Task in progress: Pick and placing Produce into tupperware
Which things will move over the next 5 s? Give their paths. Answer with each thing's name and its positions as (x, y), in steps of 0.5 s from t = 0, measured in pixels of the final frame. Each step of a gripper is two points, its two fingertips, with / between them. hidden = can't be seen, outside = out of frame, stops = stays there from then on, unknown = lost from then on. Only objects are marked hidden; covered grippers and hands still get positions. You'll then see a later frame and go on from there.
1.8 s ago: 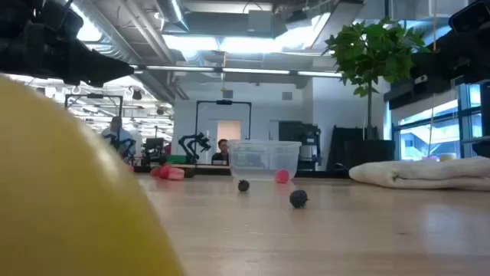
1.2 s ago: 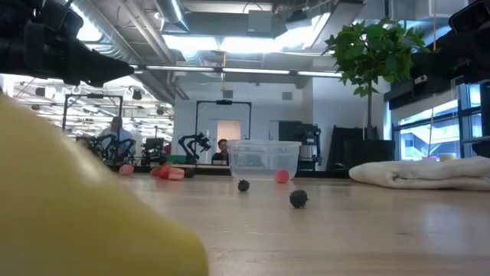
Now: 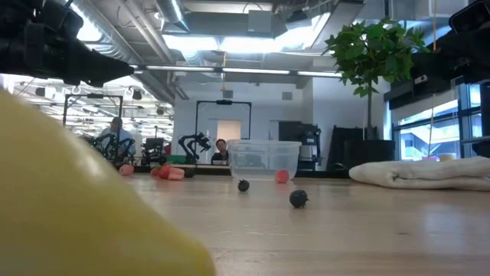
robot's left gripper: (134, 71)/(129, 68) (134, 71)/(129, 68) (134, 71)/(129, 68) (134, 71)/(129, 68) (134, 71)/(129, 68) (135, 55)/(130, 53) stops
robot's right gripper: (439, 43)/(412, 59) (439, 40)/(411, 52) (439, 38)/(411, 53) (439, 25)/(411, 43) (389, 57)/(379, 69) (338, 46)/(335, 55) (292, 101)/(294, 104) (288, 142)/(291, 142) (281, 154)/(285, 153) (277, 164)/(283, 162) (278, 182)/(284, 178)

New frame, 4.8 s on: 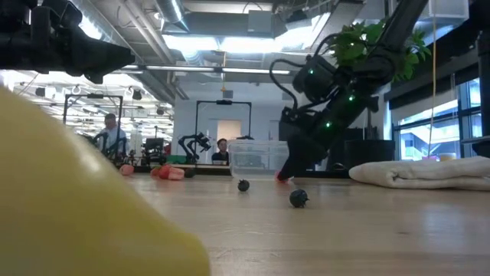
pink raspberry: (282, 176) (282, 176) (282, 176) hidden hidden hidden (266, 124) (266, 157) (270, 162) stops
robot's right gripper: (278, 181)/(285, 176) (278, 182)/(284, 179) (280, 181)/(283, 179) (256, 145)/(258, 147) (252, 74)/(255, 76) (269, 81)/(273, 83) (263, 129)/(267, 129) (264, 160)/(267, 160) (268, 165)/(271, 165) stops

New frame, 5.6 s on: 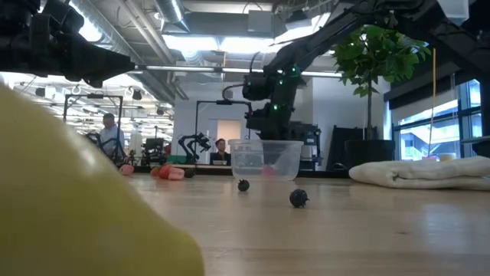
robot's right gripper: (266, 161)/(271, 161) (260, 118)/(265, 120) (250, 91)/(251, 96) (230, 65)/(230, 73) (226, 65)/(226, 72) (234, 72)/(234, 78) (252, 87)/(250, 92) (254, 109)/(251, 114) (241, 136)/(240, 139) (232, 161)/(233, 161) (231, 171)/(232, 171)

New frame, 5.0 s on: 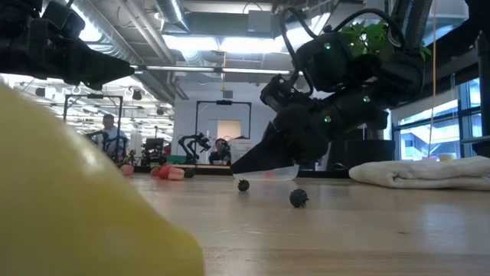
robot's right gripper: (231, 171)/(232, 171) (234, 180)/(234, 180) (235, 197)/(236, 197) (241, 206)/(241, 205) (246, 213)/(246, 212) (245, 210)/(245, 211) (244, 210)/(245, 211) (243, 207)/(243, 208) (246, 211)/(246, 212) (247, 191)/(247, 193) (244, 157)/(244, 160)

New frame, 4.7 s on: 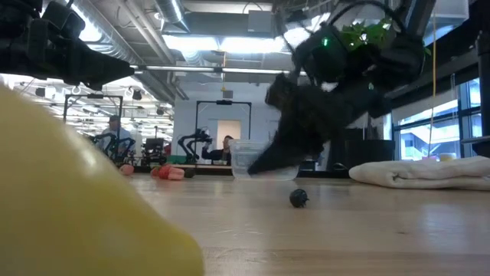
pink raspberry: (269, 172) (269, 172) (269, 172) (269, 172) (273, 169) (282, 170) (286, 172) stops
robot's right gripper: (248, 168)/(247, 171) (238, 146)/(238, 150) (232, 106)/(235, 109) (261, 125)/(265, 126) (274, 152)/(277, 153) (272, 159)/(276, 159) (272, 159)/(276, 159) (271, 158)/(277, 159) (263, 145)/(269, 146) (258, 104)/(263, 108) (285, 91)/(282, 100)

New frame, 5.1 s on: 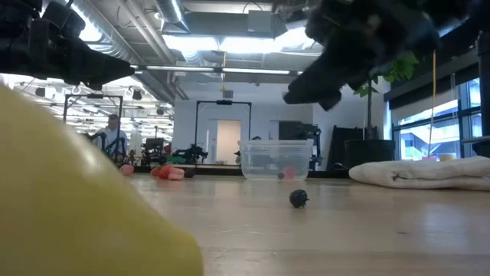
robot's right gripper: (290, 92)/(285, 102) (281, 149)/(271, 153) (286, 187)/(275, 185) (297, 209)/(287, 205) (296, 212)/(291, 209) (290, 203)/(287, 202) (251, 67)/(252, 70) (256, 33)/(258, 35) (256, 83)/(258, 85) (273, 138)/(275, 138) (273, 153)/(276, 153)

